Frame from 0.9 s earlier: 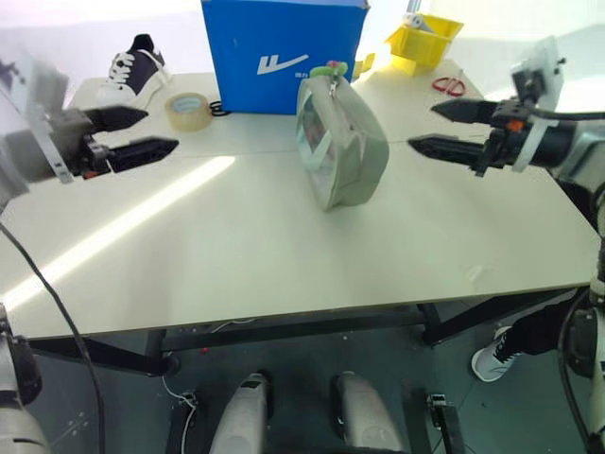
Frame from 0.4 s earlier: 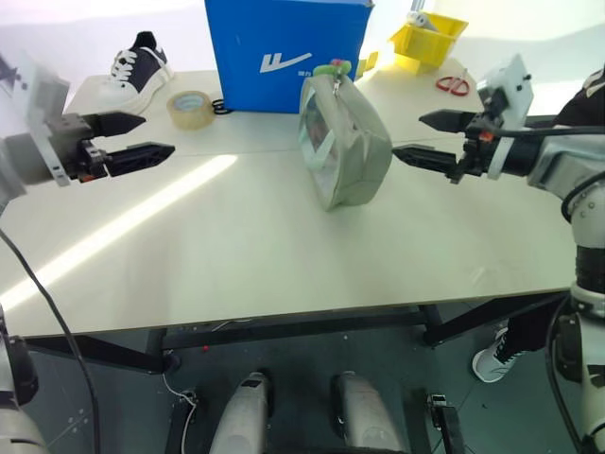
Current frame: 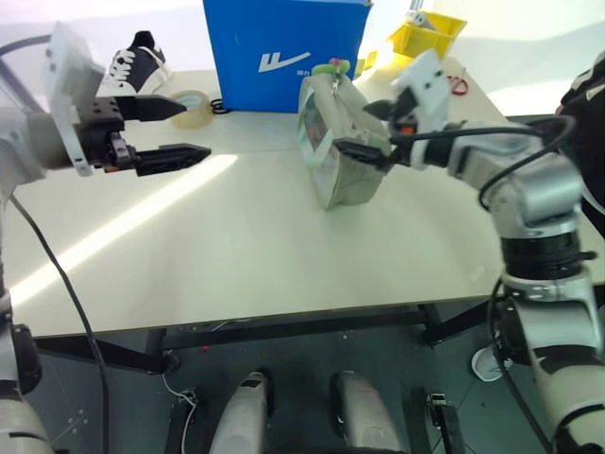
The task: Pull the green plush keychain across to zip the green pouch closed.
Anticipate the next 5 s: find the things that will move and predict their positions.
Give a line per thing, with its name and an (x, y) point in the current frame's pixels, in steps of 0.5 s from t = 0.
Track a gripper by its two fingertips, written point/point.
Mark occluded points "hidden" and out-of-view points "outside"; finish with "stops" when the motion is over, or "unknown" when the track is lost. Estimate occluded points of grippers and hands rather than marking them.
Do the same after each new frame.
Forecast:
green pouch with clear window: (343, 141) (343, 141) (269, 192) (273, 193) (275, 187) (277, 181) (280, 180) stops
green plush keychain: (331, 69) (331, 69) (190, 141) (202, 143) (205, 141) (207, 139) (208, 138) (208, 138) (208, 138) (208, 144) (216, 145)
left gripper: (187, 108)/(212, 151) (204, 119)/(227, 167) (181, 115)/(207, 162) (181, 108)/(208, 156) (186, 113)/(212, 161) (191, 117)/(216, 166) (199, 122)/(222, 168) (191, 124)/(216, 168) (188, 128)/(215, 173) (175, 128)/(204, 165) (180, 130)/(207, 153)
right gripper: (362, 108)/(332, 143) (337, 124)/(318, 150) (320, 155)/(308, 167) (321, 151)/(309, 163) (322, 154)/(310, 166) (322, 156)/(311, 169) (318, 157)/(314, 183) (311, 148)/(311, 184) (328, 153)/(329, 186) (338, 154)/(336, 171) (339, 154)/(335, 164)

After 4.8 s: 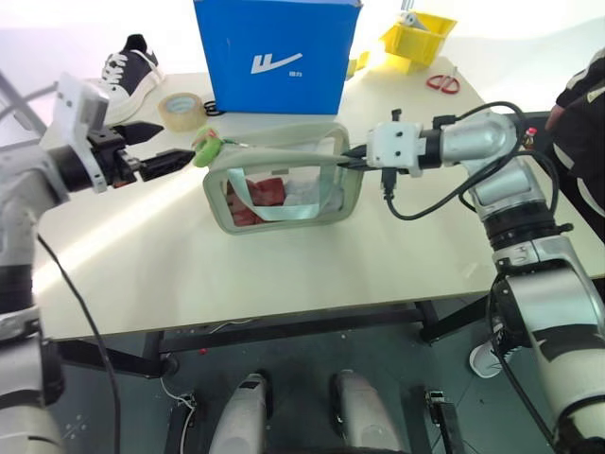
green pouch with clear window: (282, 177) (279, 176) (277, 176) (276, 176) (276, 176) (274, 177) (270, 179) (269, 177) (272, 178) (273, 179) (268, 176)
green plush keychain: (206, 148) (231, 142) (255, 136) (260, 135) (258, 133) (254, 131) (256, 127) (311, 91) (351, 152) (355, 187) (348, 194)
left gripper: (164, 127)/(196, 153) (204, 134)/(224, 153) (244, 141)/(253, 153) (223, 142)/(245, 175) (209, 165)/(224, 188) (212, 178)/(214, 181) (210, 181)/(212, 184) (209, 181)/(211, 184) (212, 179)/(214, 182) (213, 179)/(215, 181) (195, 161)/(214, 191)
right gripper: (340, 154)/(337, 165) (337, 154)/(334, 164) (334, 153)/(331, 164) (334, 154)/(330, 164) (331, 153)/(327, 169) (299, 140)/(298, 169) (251, 114)/(251, 149) (315, 85)/(315, 94) (353, 148)/(351, 156) (353, 188)/(351, 195) (380, 155)/(366, 184)

